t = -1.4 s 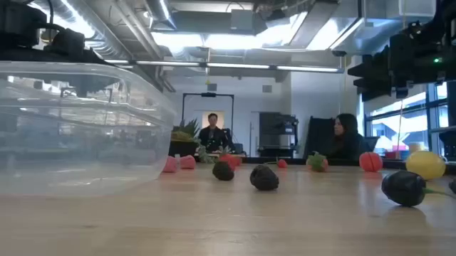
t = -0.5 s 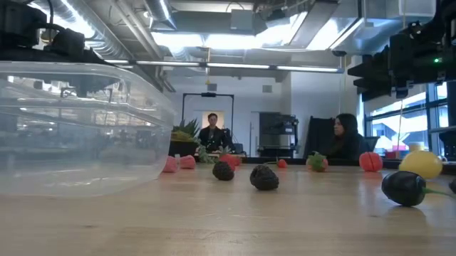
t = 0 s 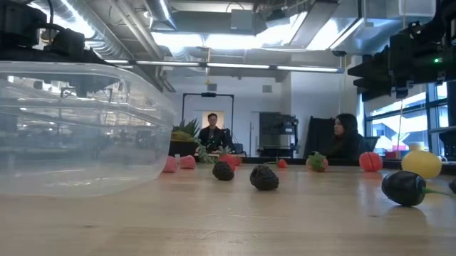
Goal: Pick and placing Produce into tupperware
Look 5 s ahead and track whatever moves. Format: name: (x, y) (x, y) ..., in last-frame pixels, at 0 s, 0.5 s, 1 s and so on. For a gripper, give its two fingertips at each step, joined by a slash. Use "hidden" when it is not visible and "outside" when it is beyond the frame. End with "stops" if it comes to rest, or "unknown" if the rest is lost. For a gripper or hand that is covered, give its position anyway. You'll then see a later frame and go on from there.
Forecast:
yellow lemon: (421, 165) (419, 165) (417, 164) (413, 164) (409, 164) (404, 164) stops
robot's left gripper: (125, 80)/(126, 74) (125, 80)/(126, 74) (125, 80)/(126, 74) (125, 80)/(126, 74) (124, 81)/(126, 75) (123, 81)/(126, 76) (123, 83)/(126, 74) (123, 86)/(127, 70) (111, 44)/(116, 26) (50, 56)/(78, 48) (55, 59)/(84, 53)

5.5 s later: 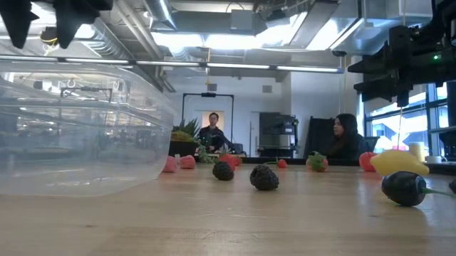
yellow lemon: (399, 166) (399, 166) (406, 168) (422, 169) hidden hidden hidden hidden hidden hidden hidden
robot's left gripper: (19, 48)/(61, 48) outside/(13, 81) outside/(1, 134) outside outside outside outside outside outside/(8, 103) (29, 68)/(57, 46) (115, 61)/(127, 31)

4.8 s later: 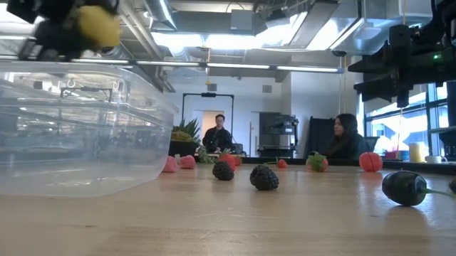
yellow lemon: (95, 27) (104, 55) (113, 83) (121, 111) (119, 111) (118, 112) (119, 116) (117, 140) (97, 156) (60, 158) (34, 158)
robot's left gripper: (97, 46)/(112, 18) (142, 60)/(148, 27) (128, 103)/(127, 86) (114, 130)/(110, 119) (114, 130)/(110, 119) (110, 130)/(105, 116) (110, 130)/(106, 116) (110, 130)/(106, 116) (110, 108)/(105, 86) (17, 47)/(50, 35) outside

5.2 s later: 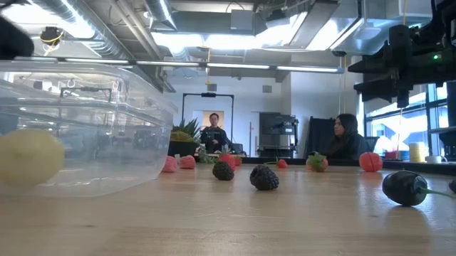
dark purple grape: hidden hidden hidden hidden hidden hidden hidden hidden (108, 92) (115, 135) (125, 166)
robot's left gripper: outside outside outside outside outside outside outside (64, 71)/(76, 58) (118, 103)/(128, 90) (118, 123)/(133, 106) (140, 105)/(154, 86)

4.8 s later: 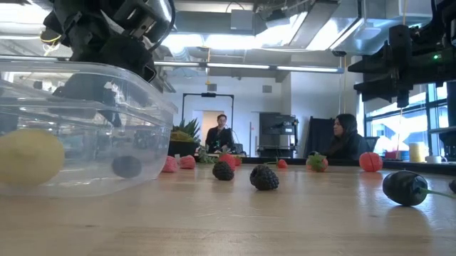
robot's left gripper: (123, 125)/(140, 107) (182, 43)/(188, 26) (152, 62)/(159, 54) (154, 63)/(158, 58) (155, 67)/(156, 61) (160, 87)/(151, 87) (167, 101)/(144, 108) (175, 127)/(150, 136) (173, 149)/(146, 156) (174, 164)/(149, 170) (175, 163)/(155, 169)
robot's right gripper: (347, 70)/(353, 87) (351, 41)/(350, 60) (337, 18)/(337, 38) (309, 48)/(315, 67) (297, 62)/(305, 81) (293, 60)/(301, 80) stops

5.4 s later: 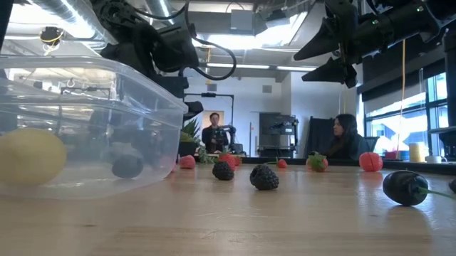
yellow lemon: (29, 157) (30, 158) (30, 158) (30, 158) (29, 158) (29, 158) (31, 158) (36, 158) (41, 158) stops
dark purple grape: (128, 166) (133, 167) (132, 167) (130, 167) (132, 167) (134, 167) stops
pink raspberry: (168, 164) (168, 151) (171, 91) (162, 33) (141, 71) (119, 138) (112, 166) (115, 168) (118, 171) stops
robot's left gripper: (174, 163)/(157, 168) (169, 166)/(159, 169) (169, 110)/(162, 110) (171, 22)/(161, 17) (137, 95)/(124, 92) (134, 121)/(117, 119) (130, 115)/(96, 109) (161, 75)/(136, 64) (182, 107)/(162, 103) (199, 145)/(180, 144) (191, 160)/(176, 160)

